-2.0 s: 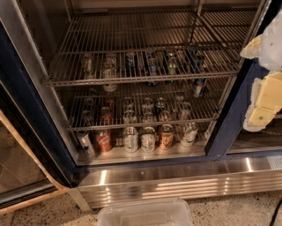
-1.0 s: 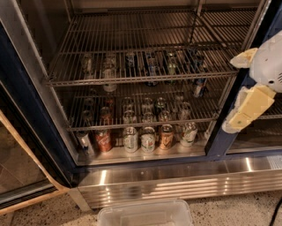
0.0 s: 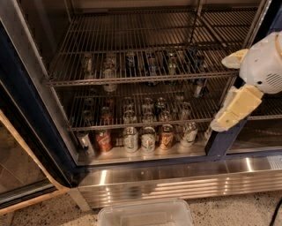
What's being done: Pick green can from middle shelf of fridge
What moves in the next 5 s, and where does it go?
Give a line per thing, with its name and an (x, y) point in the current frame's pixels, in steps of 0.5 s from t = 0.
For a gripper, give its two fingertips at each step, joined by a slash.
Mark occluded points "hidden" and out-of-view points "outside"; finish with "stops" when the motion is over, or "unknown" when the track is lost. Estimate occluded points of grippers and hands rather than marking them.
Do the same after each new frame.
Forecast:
right gripper: (213, 128)/(222, 62) (193, 136)/(206, 77) (181, 139)/(193, 85) (172, 142)/(185, 90) (158, 149)/(178, 99) (144, 157)/(170, 108) (133, 153)/(165, 105) (132, 150)/(168, 106) (133, 147)/(173, 111) (140, 145)/(184, 113) (137, 141)/(183, 112)

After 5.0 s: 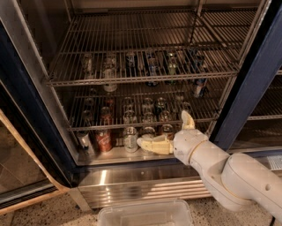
right gripper: (137, 141)/(183, 112) (136, 133)/(182, 104) (138, 124)/(184, 96) (140, 116)/(186, 90) (142, 108)/(187, 84) (140, 102)/(184, 80) (138, 98)/(181, 79) (142, 93)/(181, 78) (146, 87)/(180, 76) (150, 84)/(181, 75) (152, 86)/(183, 76)

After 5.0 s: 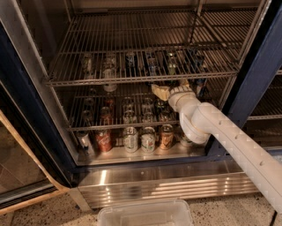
right gripper: (152, 86)/(183, 76) (154, 83)/(185, 74) (156, 79)/(185, 72) (156, 77)/(183, 70) (158, 77)/(182, 70) (160, 77)/(181, 70) (158, 78)/(186, 71) (156, 81)/(187, 74) (156, 83)/(183, 78) (153, 85)/(187, 79) (153, 84)/(187, 79)

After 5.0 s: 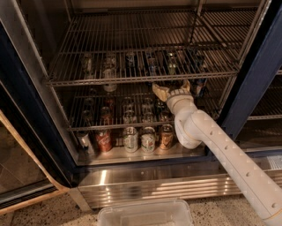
right gripper: (153, 84)/(187, 79) (154, 83)/(186, 78) (155, 81)/(185, 75) (158, 77)/(186, 71) (160, 76)/(187, 69) (161, 75)/(187, 69) (160, 72)/(186, 67) (160, 71)/(186, 65) (162, 70)/(185, 65) (164, 70)/(183, 66) (165, 71)/(183, 67)

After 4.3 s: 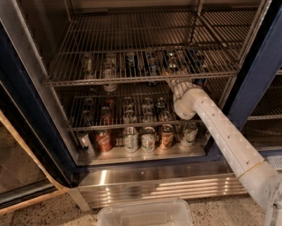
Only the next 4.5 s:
green can: (172, 70) (173, 71) (173, 71) (173, 73) (172, 74) (173, 79) (173, 86) (168, 90) (168, 96) (168, 101)
right gripper: (164, 69)/(183, 65) (164, 70)/(183, 66) (165, 71)/(183, 67) (165, 73)/(183, 69) (163, 75)/(182, 71) (162, 80)/(183, 76) (161, 86)/(185, 83) (156, 90)/(180, 86) (155, 97)/(179, 92) (156, 103)/(180, 98)

